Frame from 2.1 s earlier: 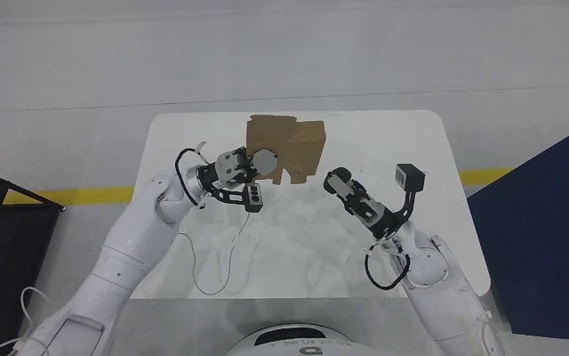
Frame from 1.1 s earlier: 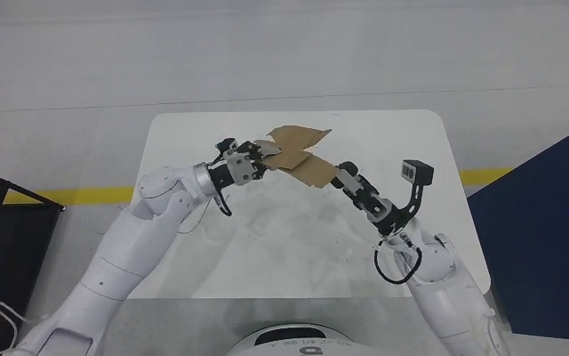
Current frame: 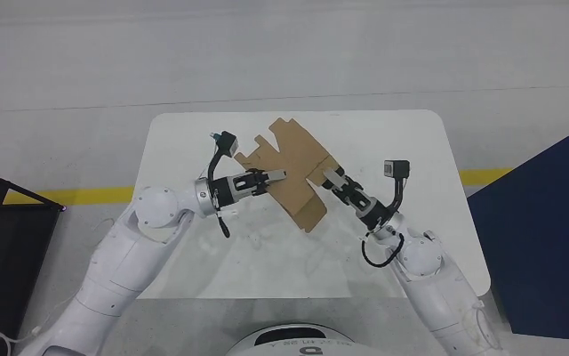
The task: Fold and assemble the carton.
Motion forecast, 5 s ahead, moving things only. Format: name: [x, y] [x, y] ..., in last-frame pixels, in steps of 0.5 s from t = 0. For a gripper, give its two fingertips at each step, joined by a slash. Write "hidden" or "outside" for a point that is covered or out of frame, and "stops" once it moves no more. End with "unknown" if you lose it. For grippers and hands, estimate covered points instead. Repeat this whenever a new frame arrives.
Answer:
brown cardboard carton: [292, 173] [297, 174] [301, 177] [295, 182] [296, 184] [296, 186] [296, 189] [292, 191] [290, 189] [295, 189] [297, 185]
robot's left gripper: [288, 174]/[289, 171] [288, 176]/[289, 174] [270, 185]/[245, 140] [284, 188]/[266, 138] [281, 191]/[271, 142] [255, 180]/[235, 133] [256, 194]/[242, 150] [269, 187]/[264, 165] [268, 180]/[266, 169] [273, 188]/[271, 178] [272, 184]/[270, 175]
robot's right gripper: [326, 170]/[324, 169] [319, 171]/[318, 171] [330, 169]/[330, 169] [312, 180]/[312, 179] [306, 190]/[306, 189] [321, 188]/[321, 188] [321, 187]/[321, 187] [315, 191]/[315, 191] [308, 197]/[308, 197] [305, 201]/[311, 187] [310, 208]/[329, 174]

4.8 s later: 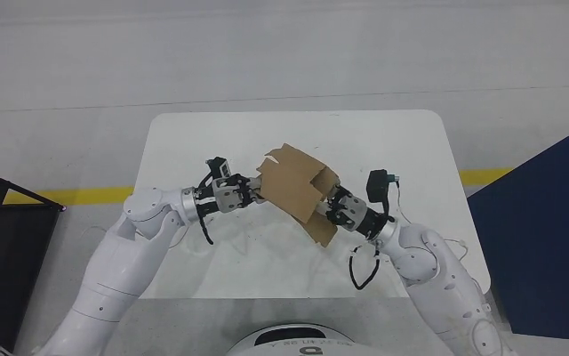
brown cardboard carton: [298, 187] [295, 182] [292, 176] [295, 181] [299, 185] [302, 191] [304, 199] [307, 185] [295, 186] [289, 188] [293, 190]
robot's left gripper: [273, 187]/[271, 177] [271, 177]/[267, 169] [264, 173]/[259, 166] [269, 175]/[265, 169] [271, 182]/[268, 176] [280, 195]/[279, 190] [273, 189]/[274, 186] [259, 185]/[253, 170] [274, 201]/[281, 179] [259, 187]/[253, 154] [258, 196]/[237, 155]
robot's right gripper: [306, 205]/[320, 179] [311, 208]/[330, 172] [375, 189]/[373, 153] [349, 183]/[330, 172] [334, 182]/[313, 182] [326, 179]/[310, 183] [310, 194]/[306, 195] [317, 181]/[317, 181] [296, 196]/[296, 195] stops

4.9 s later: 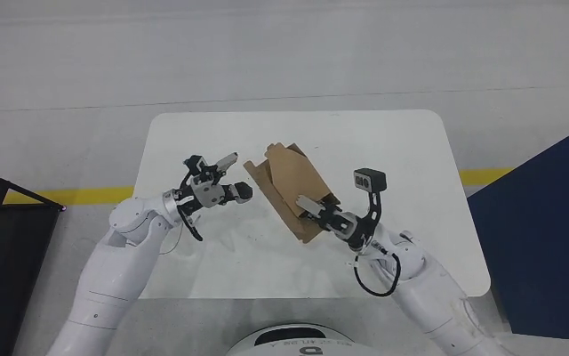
brown cardboard carton: [292, 190] [299, 192] [303, 194] [302, 196] [302, 197] [302, 196] [303, 197] stops
robot's left gripper: [252, 191]/[231, 151] [269, 202]/[245, 159] [273, 207]/[249, 168] [278, 211]/[261, 169] [288, 221]/[278, 179] [273, 206]/[254, 162] [271, 206]/[261, 166] [279, 214]/[277, 175] [275, 209]/[268, 167] [273, 201]/[271, 154] [282, 200]/[282, 154]
robot's right gripper: [296, 197]/[296, 197] [323, 185]/[322, 185] [323, 186]/[322, 186] [317, 189]/[317, 189] [316, 191]/[315, 191] [322, 186]/[321, 186] [312, 190]/[312, 190] [309, 192]/[308, 192] stops

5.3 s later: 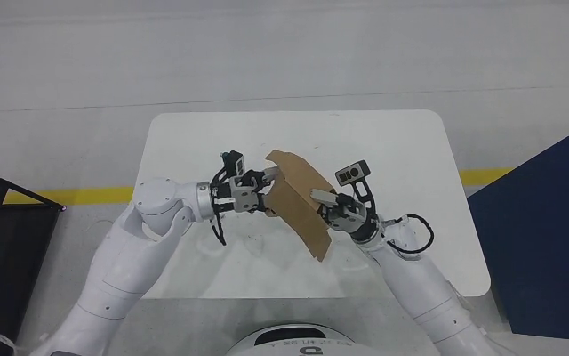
brown cardboard carton: [301, 199] [307, 208] [313, 217] [317, 224] [310, 224] [313, 219] [317, 218] [310, 224] stops
robot's left gripper: [282, 206]/[284, 163] [270, 195]/[265, 149] [256, 180]/[226, 124] [268, 169]/[236, 109] [280, 179]/[257, 118] [281, 185]/[259, 124] [288, 193]/[271, 134] [291, 199]/[277, 139] [291, 203]/[279, 144] [268, 202]/[245, 144] [267, 178]/[239, 117]
robot's right gripper: [310, 191]/[309, 192] [318, 186]/[317, 186] [331, 193]/[330, 193] [325, 208]/[325, 208] [315, 206]/[314, 206] [318, 200]/[318, 200] [320, 197]/[320, 198] [314, 203]/[314, 204] stops

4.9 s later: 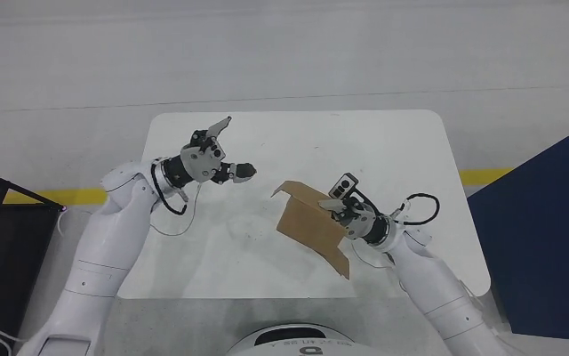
brown cardboard carton: [311, 223] [312, 222] [313, 221] [314, 221] [314, 222] [316, 222] [318, 222] [320, 222] [321, 221] [323, 217] [336, 209]
robot's left gripper: [256, 173]/[222, 112] [288, 197]/[276, 139] [297, 192]/[293, 162] [294, 197]/[292, 167] [268, 185]/[260, 154] [298, 190]/[296, 159] [303, 202]/[303, 171] [300, 207]/[300, 170] [306, 198]/[305, 164] [259, 191]/[237, 131] [252, 195]/[224, 135]
robot's right gripper: [317, 202]/[317, 203] [320, 201]/[320, 202] [319, 202]/[319, 203] [320, 200]/[319, 201] [321, 200]/[320, 201] [319, 202]/[319, 202] [319, 201]/[319, 202] [321, 200]/[321, 201] [321, 199]/[321, 200] [326, 194]/[326, 195] [341, 183]/[340, 183]

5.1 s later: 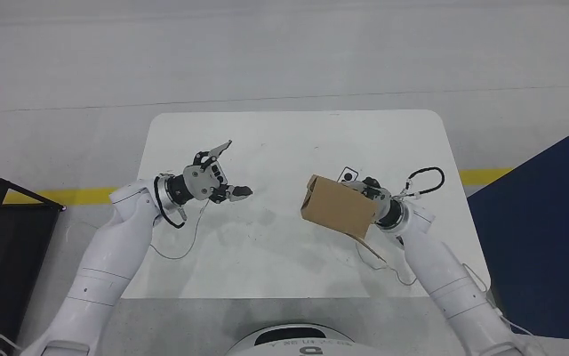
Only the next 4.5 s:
brown cardboard carton: [339, 207] [323, 218] [326, 216] [336, 200] [334, 189] [333, 184] [331, 186] [332, 188] [337, 185] [343, 181]
robot's left gripper: [252, 195]/[224, 135] [273, 206]/[254, 145] [274, 187]/[249, 122] [270, 204]/[258, 160] [275, 192]/[295, 186] [275, 179]/[278, 163] [284, 181]/[295, 167] [287, 184]/[306, 177] [275, 181]/[287, 171] [244, 179]/[249, 159]
robot's right gripper: [341, 183]/[340, 183] [316, 193]/[316, 194] [327, 188]/[327, 188] [338, 180]/[338, 180] [328, 167]/[328, 167] [331, 156]/[331, 156] [328, 161]/[328, 161] [327, 163]/[327, 164] [335, 160]/[335, 161] [344, 164]/[344, 164]

